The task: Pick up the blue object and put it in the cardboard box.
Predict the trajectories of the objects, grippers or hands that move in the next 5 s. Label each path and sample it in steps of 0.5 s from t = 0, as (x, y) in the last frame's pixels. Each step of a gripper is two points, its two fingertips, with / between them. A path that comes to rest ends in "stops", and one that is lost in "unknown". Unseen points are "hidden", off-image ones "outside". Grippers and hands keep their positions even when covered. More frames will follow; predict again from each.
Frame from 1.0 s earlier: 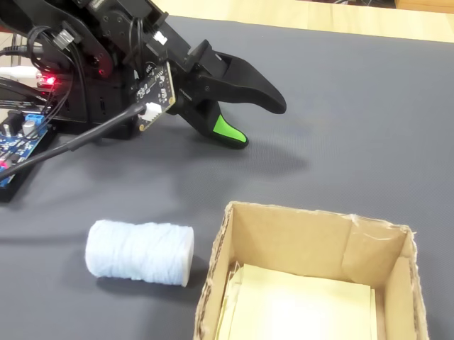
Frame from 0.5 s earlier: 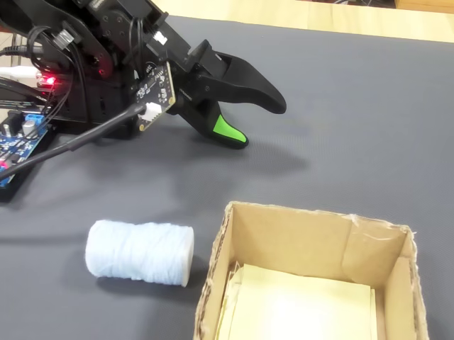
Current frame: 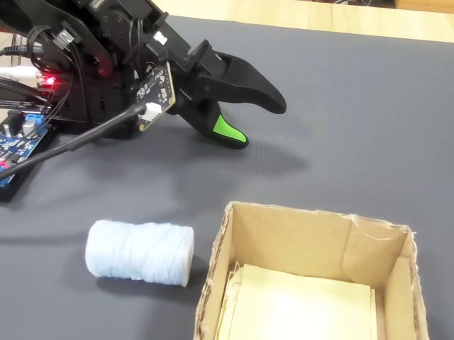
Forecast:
light blue yarn spool: (140, 253) (140, 253) (140, 253) (140, 253) (140, 253) (140, 253) (140, 253) (140, 250) (140, 244) (139, 245) (140, 238)
black gripper with green pad: (283, 110)/(245, 144) (283, 110)/(245, 144) (283, 110)/(245, 144) (283, 110)/(245, 144) (287, 107)/(261, 140) (244, 131)/(233, 148) (189, 161)/(193, 160) (153, 199)/(165, 178) (145, 247)/(155, 206) (141, 278)/(148, 229) (146, 264)/(151, 228)

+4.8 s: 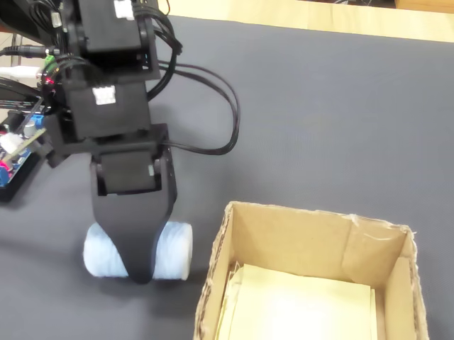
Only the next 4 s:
light blue yarn spool: (138, 250) (143, 220) (236, 279) (309, 328) (295, 314) (292, 310) stops
black gripper with green pad: (142, 281)/(147, 238) (152, 237)/(156, 212) (245, 199)/(232, 212) (319, 169)/(293, 212) (341, 108)/(312, 159) (335, 71)/(303, 119) (304, 94)/(269, 131) (282, 115)/(245, 144) (282, 115)/(245, 144)

